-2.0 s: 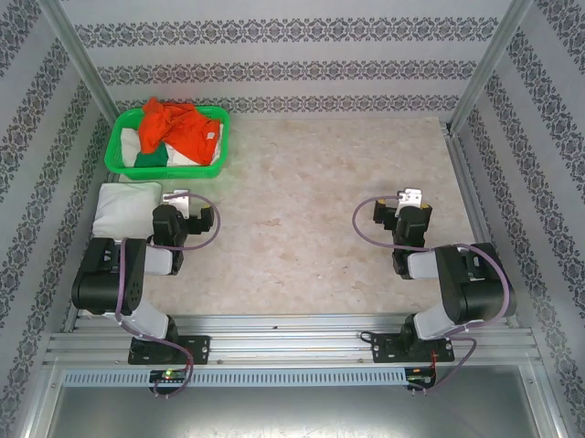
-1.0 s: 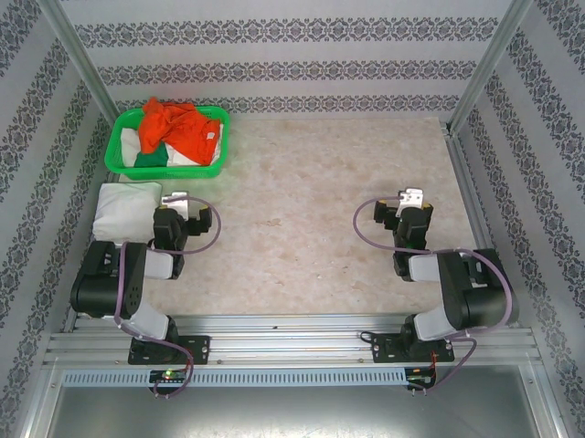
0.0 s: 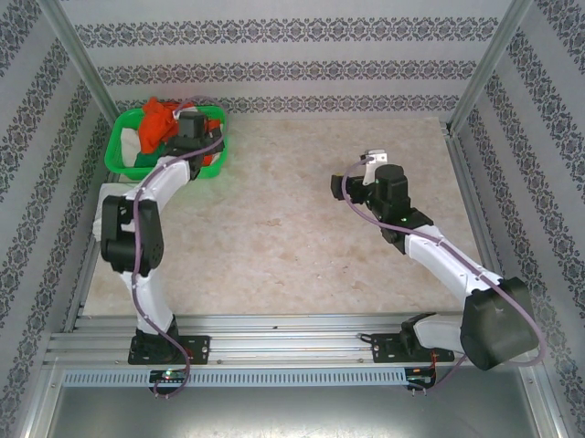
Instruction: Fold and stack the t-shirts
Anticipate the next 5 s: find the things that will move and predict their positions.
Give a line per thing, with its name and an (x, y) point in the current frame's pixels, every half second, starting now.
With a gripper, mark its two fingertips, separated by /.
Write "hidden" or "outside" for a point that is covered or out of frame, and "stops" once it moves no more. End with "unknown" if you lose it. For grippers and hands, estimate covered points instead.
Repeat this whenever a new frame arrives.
orange t-shirt: (179, 130) (175, 131) (170, 132) (166, 132) (167, 128) (172, 118) (185, 93) (234, 97) (294, 151) (322, 204) (313, 204)
green plastic basket: (166, 142) (162, 143) (158, 143) stops
white and green t-shirt: (171, 145) (167, 145) (162, 146) stops
robot's left gripper: (181, 142)/(212, 136) (195, 144)/(216, 136) (178, 158)/(199, 150) (175, 157)/(178, 156) (168, 131)/(168, 130) (163, 110)/(164, 110) (169, 65)/(170, 64) (214, 38)/(214, 37) (315, 112)/(316, 112) (294, 175)/(320, 169) (227, 202)/(251, 184)
robot's right gripper: (338, 175)/(369, 172) (339, 189)/(370, 186) (338, 194)/(369, 191) (337, 194)/(368, 192) (337, 194)/(368, 192) (338, 197)/(368, 197) (337, 197)/(367, 197) (333, 196)/(362, 197) (338, 195)/(366, 200) (376, 195)/(402, 211) (354, 206)/(379, 221)

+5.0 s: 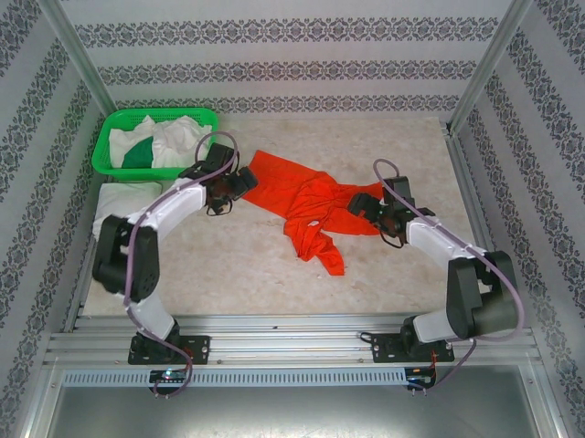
orange t-shirt: (313, 204) (313, 204) (313, 204) (314, 203) (315, 201) (317, 197) (320, 188) (320, 165) (334, 189) stops
robot's left gripper: (227, 202)/(251, 184) (233, 192)/(247, 180) (228, 197)/(234, 190) (234, 189)/(234, 189) (230, 191)/(231, 191) (211, 160)/(211, 160) (200, 148)/(200, 148) (207, 137)/(207, 137) (208, 151)/(208, 151) (235, 165)/(235, 165) (229, 168)/(252, 149)
robot's right gripper: (354, 206)/(379, 221) (346, 210)/(370, 224) (340, 213)/(364, 224) (307, 229)/(324, 231) (323, 218)/(323, 218) (384, 167)/(384, 167) (414, 141)/(414, 141) (402, 130)/(402, 130) (419, 131)/(419, 131) (397, 147)/(397, 147) (394, 136)/(414, 151)

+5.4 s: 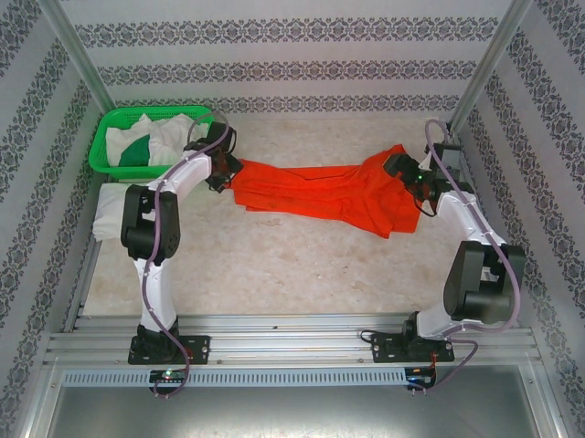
orange t-shirt: (335, 192) (335, 192) (335, 192) (338, 191) (348, 191) (358, 196) stops
robot's left gripper: (222, 184)/(234, 171) (220, 184)/(226, 174) (217, 187)/(225, 175) (222, 188)/(234, 172) (226, 196)/(238, 179) (236, 197)/(245, 183) (243, 209)/(249, 195) (245, 206)/(248, 197) (247, 200)/(249, 195) stops
robot's right gripper: (389, 165)/(408, 182) (385, 167)/(403, 184) (384, 169)/(402, 186) (337, 191)/(353, 201) (349, 195)/(364, 210) (362, 201)/(378, 217) (361, 200)/(377, 217) (361, 200)/(376, 217) (361, 200)/(376, 217) (362, 197)/(378, 215) (405, 208)/(422, 231)

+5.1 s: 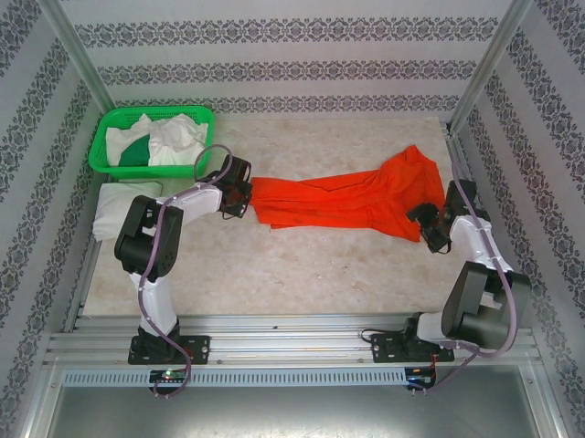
orange t-shirt: (357, 197) (357, 197) (357, 199) (358, 210) (358, 214) (359, 218) (359, 218) (359, 217) (358, 215) (351, 212) (345, 209)
robot's left gripper: (245, 200)/(245, 200) (245, 201)/(245, 201) (246, 196)/(246, 196) (243, 194)/(243, 193) (243, 193)/(243, 193) (244, 194)/(244, 193) (243, 194)/(243, 194) (243, 194)/(243, 193) (243, 194)/(243, 193) (243, 194)/(243, 193) (238, 190)/(238, 190)
robot's right gripper: (410, 219)/(424, 239) (410, 224)/(418, 237) (416, 224)/(416, 224) (419, 243)/(420, 243) (407, 241)/(417, 258) (410, 225)/(420, 242) (396, 224)/(404, 244) (394, 227)/(399, 242) (401, 227)/(401, 227) (406, 213)/(406, 214) (396, 199)/(396, 200)

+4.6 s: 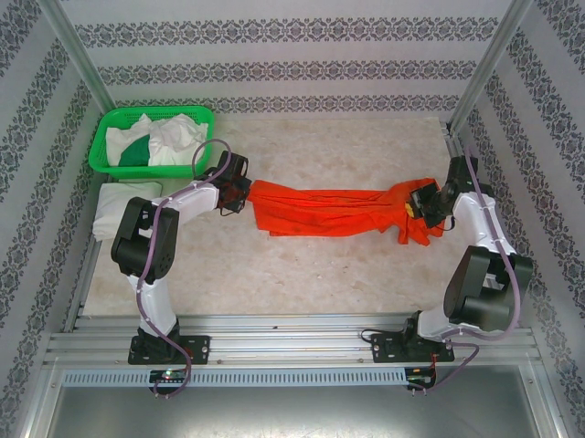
orange t-shirt: (349, 211) (344, 208) (342, 207) (342, 207) (341, 207) (341, 207) (340, 207) (337, 201) (335, 194) (334, 186) (334, 176)
robot's left gripper: (243, 193)/(243, 193) (237, 188)/(237, 188) (237, 187)/(237, 187) (238, 185)/(238, 185) (238, 185)/(238, 185) (238, 185)/(238, 185) (238, 185)/(238, 185) (236, 184)/(236, 184) (223, 142)/(223, 142) (219, 174)/(219, 174) (216, 106)/(216, 106)
robot's right gripper: (408, 209)/(408, 209) (385, 192)/(390, 198) (398, 204)/(410, 223) (394, 196)/(402, 210) (387, 189)/(393, 202) (382, 194)/(391, 207) (383, 193)/(383, 193) (400, 175)/(400, 175) (432, 124)/(432, 124) (419, 189)/(419, 190) (436, 114)/(436, 114)

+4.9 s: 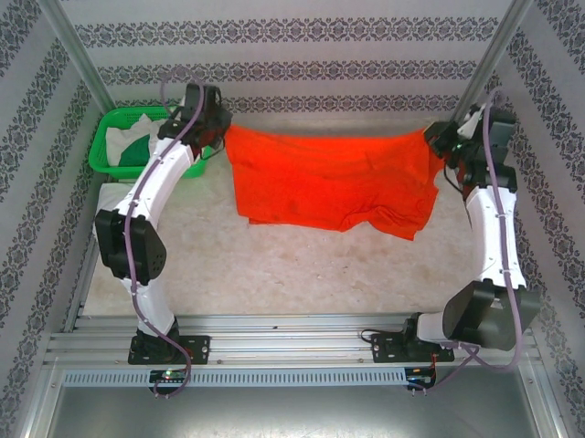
orange t-shirt: (335, 179) (332, 167) (329, 155) (325, 150) (320, 154) (316, 162) (318, 183) (319, 205) (317, 204) (315, 198) (314, 192)
robot's left gripper: (222, 123)/(222, 123) (175, 71)/(175, 71) (156, 67)/(156, 67) (185, 49)/(185, 49) (182, 42)/(182, 42) (205, 200)/(205, 199) (208, 224)/(208, 224) (205, 235)/(205, 235) (205, 236)/(205, 236) (204, 237)/(204, 237) (207, 230)/(207, 230)
robot's right gripper: (427, 131)/(427, 131) (468, 90)/(468, 90) (478, 74)/(478, 74) (451, 40)/(451, 40) (461, 8)/(461, 8) (397, 206)/(397, 206) (386, 253)/(386, 253) (386, 251)/(394, 263) (397, 225)/(407, 239) (388, 203)/(394, 210) (383, 173)/(392, 186)

